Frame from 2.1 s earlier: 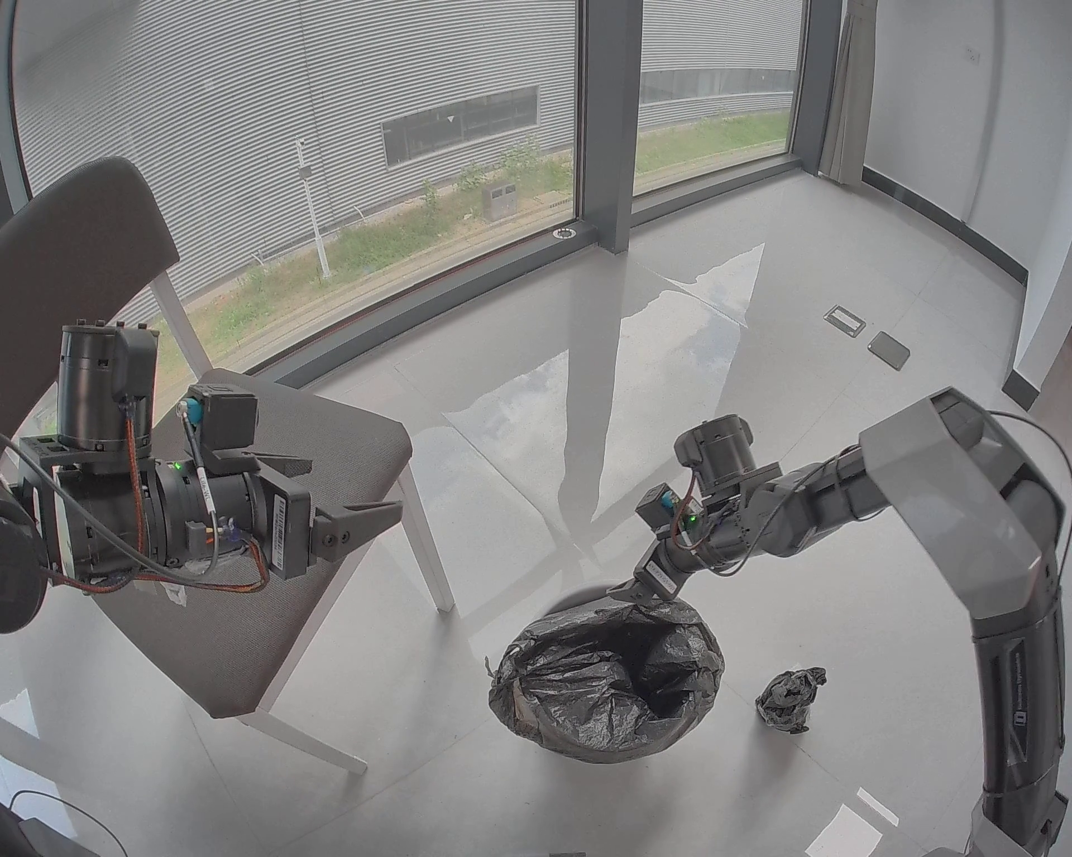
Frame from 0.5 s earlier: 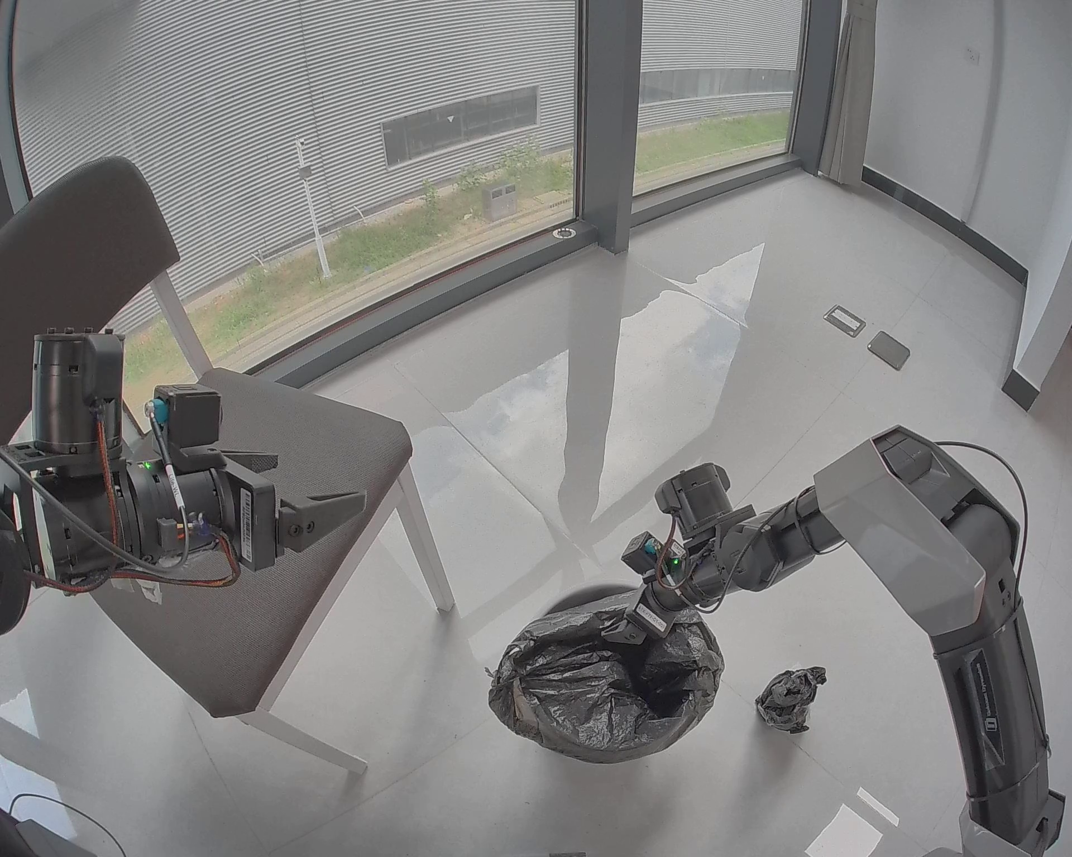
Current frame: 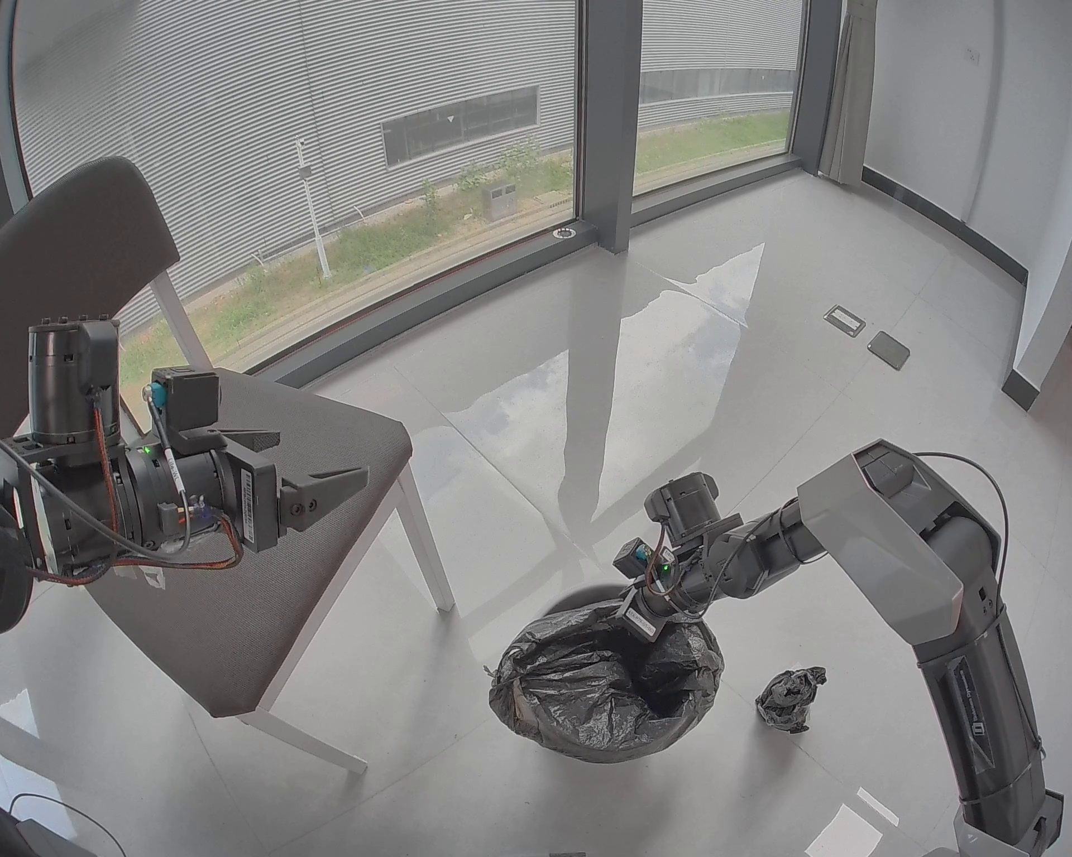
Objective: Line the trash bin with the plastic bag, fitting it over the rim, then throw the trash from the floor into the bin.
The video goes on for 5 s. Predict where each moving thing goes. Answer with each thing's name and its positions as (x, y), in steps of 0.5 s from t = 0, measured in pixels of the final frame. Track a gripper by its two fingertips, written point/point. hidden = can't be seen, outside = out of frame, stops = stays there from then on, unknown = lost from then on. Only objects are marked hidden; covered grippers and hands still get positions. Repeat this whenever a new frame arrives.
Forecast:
black plastic bin liner: (606, 678) (610, 656) (604, 640) (600, 658) (600, 658) (600, 658) (600, 658) (599, 651) (599, 634) (598, 618) (598, 608)
round trash bin: (605, 678) (608, 669) (604, 658) (600, 665) (600, 665) (600, 665) (600, 665) (599, 658) (598, 643) (597, 627) (596, 618)
small crumpled black bag: (789, 700) (789, 700) (789, 700) (789, 700) (789, 700) (789, 700) (789, 700) (788, 694) (785, 679) (782, 664) (781, 654)
robot's left gripper: (278, 435)/(362, 474) (267, 436)/(352, 476) (257, 430)/(341, 468) (259, 437)/(343, 475) (265, 441)/(349, 479) (309, 403)/(397, 427) (355, 413)/(447, 431) (399, 395)/(496, 406) (410, 379)/(507, 381) (403, 376)/(500, 379) (406, 386)/(502, 394)
robot's right gripper: (613, 613)/(621, 601) (613, 544)/(615, 541) (603, 519)/(610, 511) (607, 537)/(651, 488) (689, 595)/(736, 551) (767, 634)/(816, 594) (790, 655)/(841, 620) (792, 664)/(842, 629) (790, 655)/(840, 621) (775, 606)/(826, 575) (749, 575)/(802, 552)

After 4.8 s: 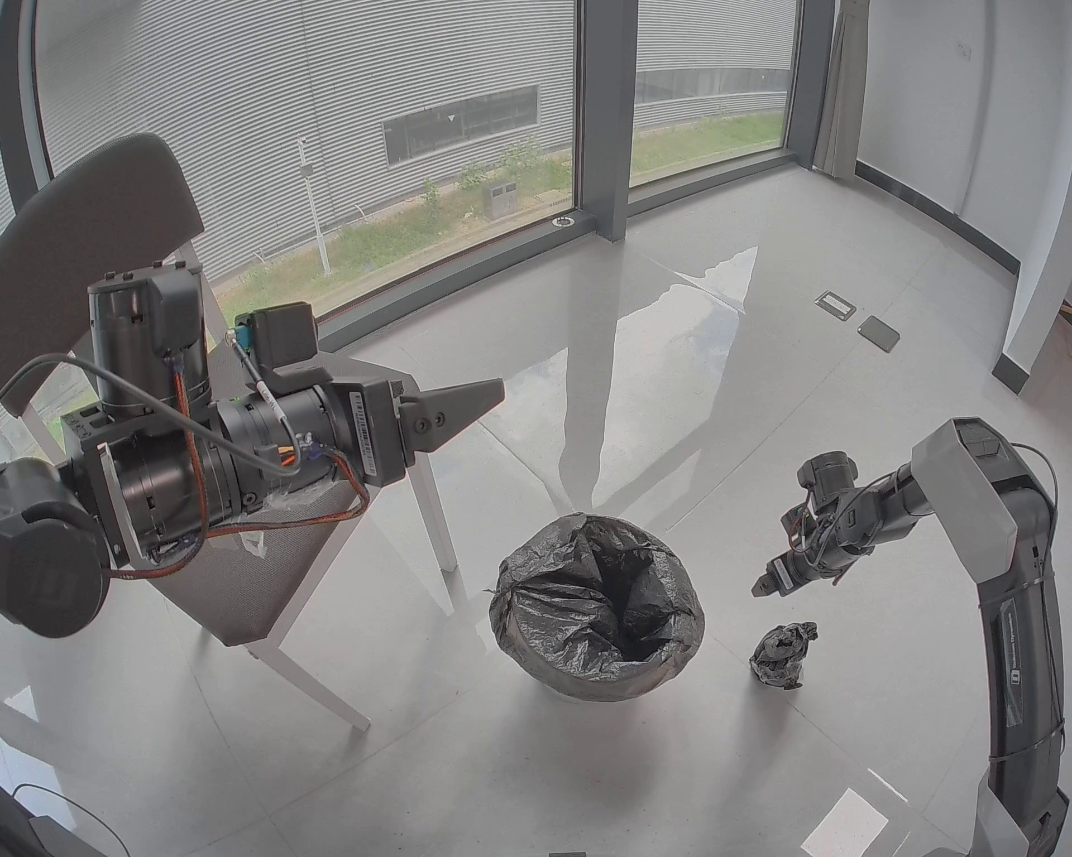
black plastic bin liner: (598, 608) (598, 608) (597, 598) (596, 573) (596, 551) stops
round trash bin: (596, 618) (596, 618) (596, 608) (595, 584) (595, 562) stops
small crumpled black bag: (781, 654) (781, 654) (779, 648) (774, 628) (768, 610) (764, 614) (758, 590) (756, 485) (723, 461) (669, 489) (615, 517)
robot's left gripper: (401, 384)/(498, 390) (410, 398)/(506, 409) (415, 401)/(512, 425) (411, 415)/(507, 441) (407, 415)/(503, 441) (399, 416)/(494, 443) (389, 419)/(482, 447) (380, 427)/(468, 453) (398, 425)/(485, 446) (402, 425)/(489, 445) (398, 420)/(484, 437)
robot's right gripper: (756, 585)/(808, 559) (744, 587)/(796, 564) (751, 596)/(803, 573) (751, 598)/(802, 575) (747, 601)/(797, 578) (771, 596)/(775, 594) (779, 563)/(781, 562) (788, 438)/(791, 436) (708, 385)/(711, 383) (657, 436)/(659, 434) (627, 478)/(629, 475)

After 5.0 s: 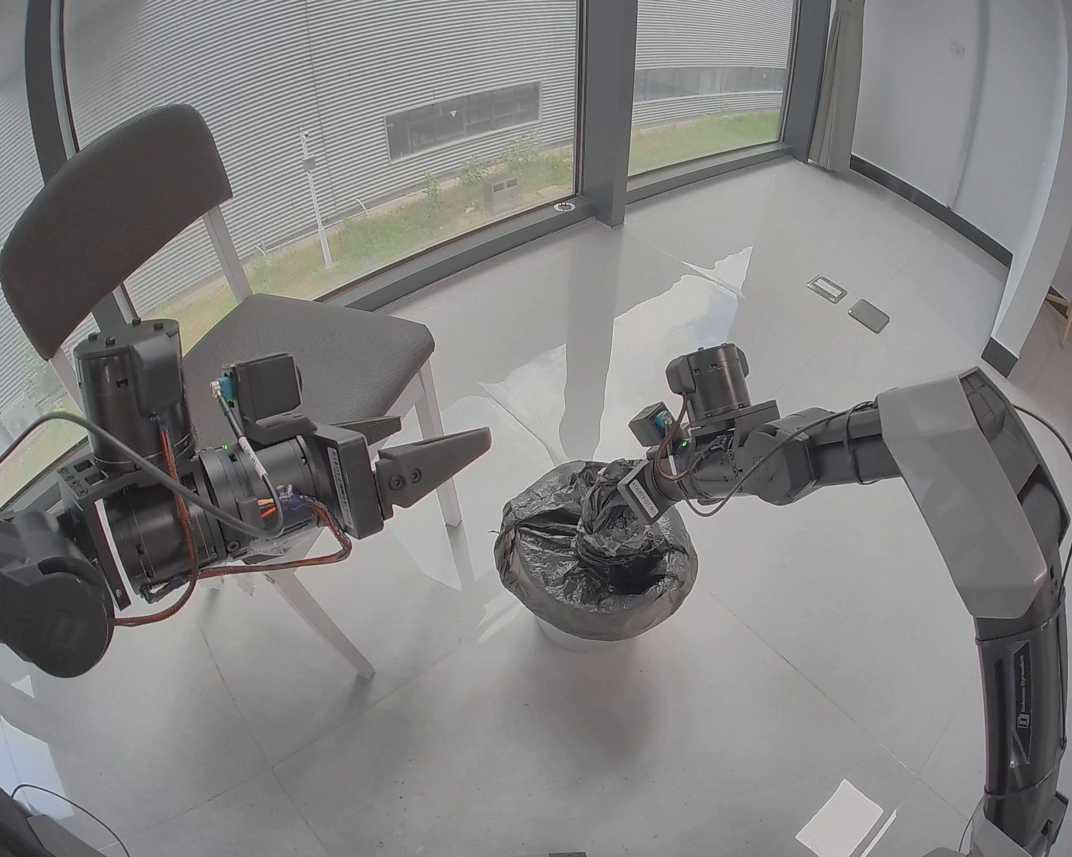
black plastic bin liner: (596, 551) (595, 553) (595, 554) (595, 554) (595, 554) (603, 561) (642, 594) (640, 612) (610, 618) (596, 635) (593, 659)
round trash bin: (595, 562) (595, 562) (595, 562) (595, 562) (595, 562) (602, 569) (641, 601) (639, 618) (610, 624) (596, 640) (593, 663)
small crumpled black bag: (615, 517) (598, 544) (594, 568) (596, 569) (596, 569) (604, 576) (642, 611) (639, 629) (608, 636) (594, 654) (590, 677)
robot's left gripper: (398, 420)/(484, 437) (390, 418)/(475, 434) (389, 424)/(473, 440) (383, 425)/(467, 442) (362, 422)/(444, 437) (304, 426)/(380, 443) (278, 424)/(351, 439) (260, 452)/(337, 482) (263, 450)/(340, 476) (276, 438)/(351, 456) (283, 438)/(357, 460)
robot's right gripper: (627, 478)/(629, 475) (608, 518)/(611, 516) (617, 559)/(621, 556) (597, 521)/(652, 481) (669, 441)/(740, 407) (879, 510)/(948, 483) (927, 515)/(993, 489) (919, 521)/(984, 495) stops

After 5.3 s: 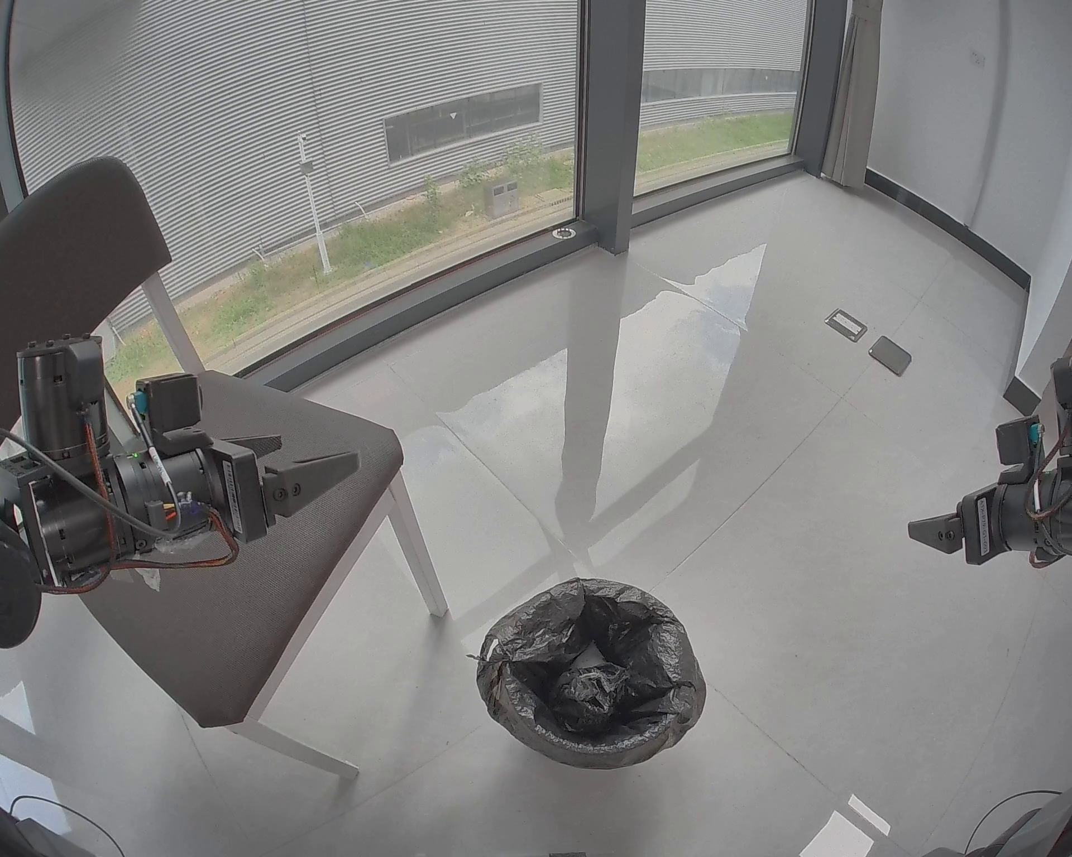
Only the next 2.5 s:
robot's left gripper: (271, 436)/(345, 456) (136, 410)/(210, 414) outside/(32, 487) outside outside (52, 709)/(134, 754)
robot's right gripper: (915, 526)/(981, 501) (964, 524)/(1027, 504) outside (1059, 688)/outside (1038, 693)/outside (1027, 701)/outside

